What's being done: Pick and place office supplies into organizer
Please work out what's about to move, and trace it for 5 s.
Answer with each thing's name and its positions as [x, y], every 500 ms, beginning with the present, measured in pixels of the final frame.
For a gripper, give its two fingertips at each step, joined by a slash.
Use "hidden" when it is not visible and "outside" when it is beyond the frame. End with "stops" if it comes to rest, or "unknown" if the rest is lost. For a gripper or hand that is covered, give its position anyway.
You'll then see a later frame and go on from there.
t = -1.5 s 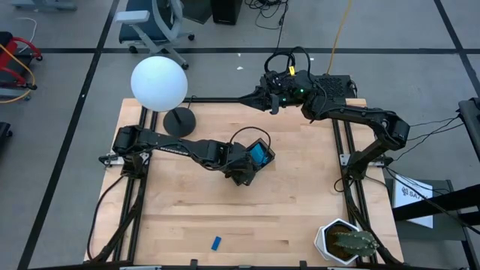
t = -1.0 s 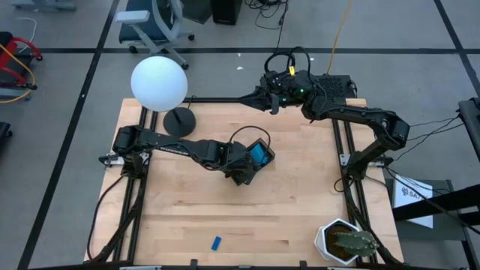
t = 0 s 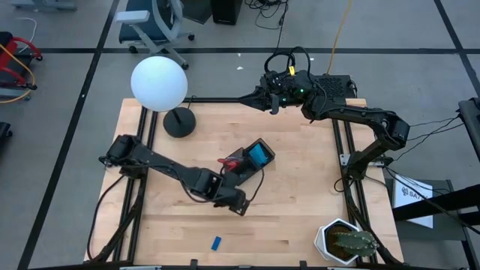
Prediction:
robot's left gripper: [230, 199]/[238, 203] [223, 215]/[231, 220] [206, 233]/[215, 237] [211, 243]/[220, 247] [210, 241]/[218, 244] [213, 240]/[222, 243] [212, 241]/[220, 244] [213, 242]/[217, 244] [214, 243]/[217, 244] [221, 236]/[224, 238] [225, 225]/[227, 227]

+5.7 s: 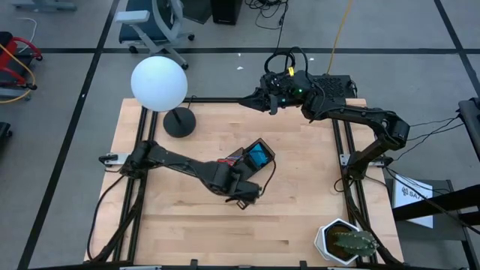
robot's left gripper: [233, 183]/[235, 186] [240, 173]/[242, 175] [242, 162]/[244, 164] [243, 160]/[245, 163] [243, 163]/[245, 166] [242, 160]/[247, 166] [238, 164]/[242, 171] [234, 156]/[238, 164] [223, 138]/[226, 147] [214, 139]/[216, 149] [206, 125]/[208, 134]
robot's right gripper: [240, 102]/[238, 100] [240, 102]/[238, 100] [240, 102]/[238, 100] [240, 101]/[238, 100] [240, 102]/[238, 100] [240, 102]/[238, 100] [240, 102]/[238, 100] [240, 102]/[238, 101] [236, 119]/[234, 117] [230, 130]/[228, 127] [246, 124]/[244, 118]

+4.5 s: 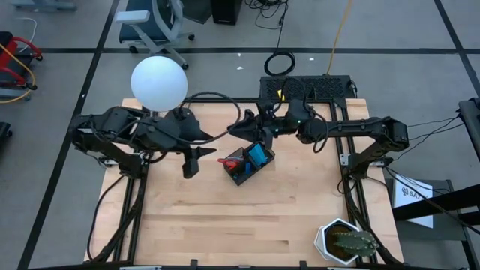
robot's left gripper: [214, 139]/[216, 149] [206, 125]/[208, 134] [212, 122]/[214, 131] [203, 131]/[204, 140] [189, 130]/[189, 138] [197, 135]/[198, 144] [197, 116]/[199, 125] [176, 113]/[178, 122] [152, 107]/[153, 116] [161, 119]/[161, 127] [164, 130]/[164, 138]
robot's right gripper: [230, 130]/[228, 127] [246, 124]/[244, 118] [266, 126]/[266, 119] [266, 128]/[265, 121] [275, 124]/[274, 117] [274, 125]/[273, 118] [275, 124]/[275, 116] [306, 115]/[305, 107] [342, 111]/[339, 103] [354, 122]/[352, 115] [365, 130]/[362, 123]

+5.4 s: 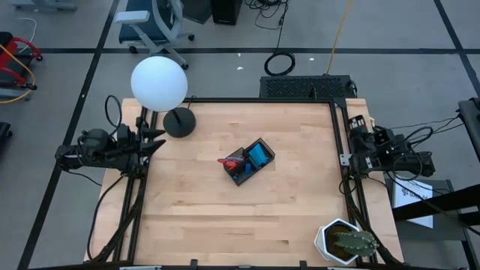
robot's left gripper: [167, 133]/[167, 140] [168, 134]/[168, 141] [174, 139]/[173, 146] [180, 145]/[179, 153] [187, 152]/[186, 160] [189, 155]/[189, 163] stops
robot's right gripper: [355, 135]/[352, 128] [354, 139]/[351, 132] [349, 140]/[346, 134] [334, 145]/[332, 139] [307, 157]/[306, 151] [301, 164]/[300, 158] stops

